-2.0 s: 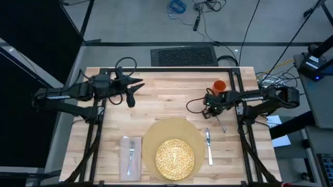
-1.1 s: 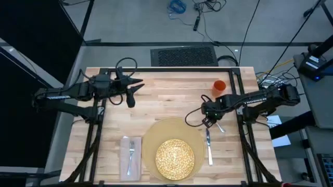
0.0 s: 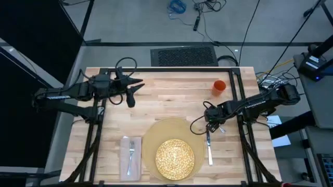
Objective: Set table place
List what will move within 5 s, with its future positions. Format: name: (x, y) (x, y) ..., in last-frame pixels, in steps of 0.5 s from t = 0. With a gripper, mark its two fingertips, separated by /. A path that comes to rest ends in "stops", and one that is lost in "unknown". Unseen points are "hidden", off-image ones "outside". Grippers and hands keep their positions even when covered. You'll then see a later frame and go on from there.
silver spoon: (215, 122) (215, 122) (215, 124) (216, 134) (218, 145) hidden hidden (220, 148) stops
left gripper: (143, 80)/(145, 84) (143, 80)/(145, 84) (144, 81)/(145, 85) (144, 82)/(145, 86) (144, 83)/(145, 87) (144, 84)/(145, 88) (144, 85)/(145, 89) (144, 85)/(145, 89) (146, 82)/(147, 86) (149, 78)/(150, 82) (152, 73)/(154, 77)
right gripper: (217, 122)/(214, 125) (217, 122)/(214, 124) (217, 124)/(214, 126) (218, 134)/(215, 136) (220, 146)/(217, 147) (220, 147)/(218, 148) (221, 149)/(218, 149) (223, 147)/(216, 148) (224, 134)/(216, 135) (223, 113)/(216, 115) (223, 92)/(216, 95)

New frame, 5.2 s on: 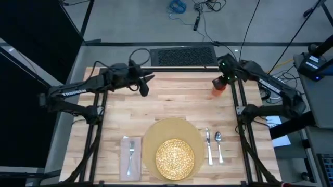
orange plastic cup: (219, 88) (219, 88) (218, 90) (212, 99) (204, 108) (198, 114) stops
left gripper: (153, 72)/(155, 75) (153, 72)/(154, 75) (152, 73)/(154, 76) (152, 76)/(153, 79) (153, 80)/(154, 84) (153, 83)/(155, 87) (153, 84)/(155, 88) (153, 84)/(154, 88) (152, 83)/(153, 87) (147, 82)/(148, 86) (135, 85)/(136, 88)
right gripper: (223, 83)/(216, 87) (221, 84)/(215, 87) (217, 87)/(213, 90) (211, 97)/(207, 100) (204, 107)/(199, 109) (198, 115)/(194, 116) (198, 117)/(194, 118) (201, 118)/(194, 117) (205, 118)/(197, 116) (208, 116)/(202, 116) (209, 118)/(212, 124)

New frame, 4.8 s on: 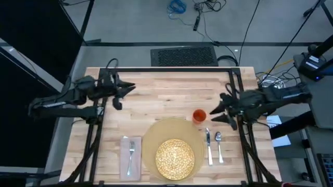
left gripper: (135, 84)/(136, 87) (135, 86)/(136, 89) (129, 87)/(130, 90) (126, 91)/(127, 95) (128, 95)/(129, 98) (130, 98)/(130, 102) (131, 102)/(132, 105) (132, 103)/(132, 106) stops
right gripper: (210, 114)/(211, 120) (209, 124)/(213, 130) (214, 136)/(220, 140) (214, 136)/(219, 142) (210, 127)/(214, 133) (206, 119)/(209, 125) (204, 112)/(205, 119) (205, 114)/(206, 120) (206, 115)/(207, 121) stops

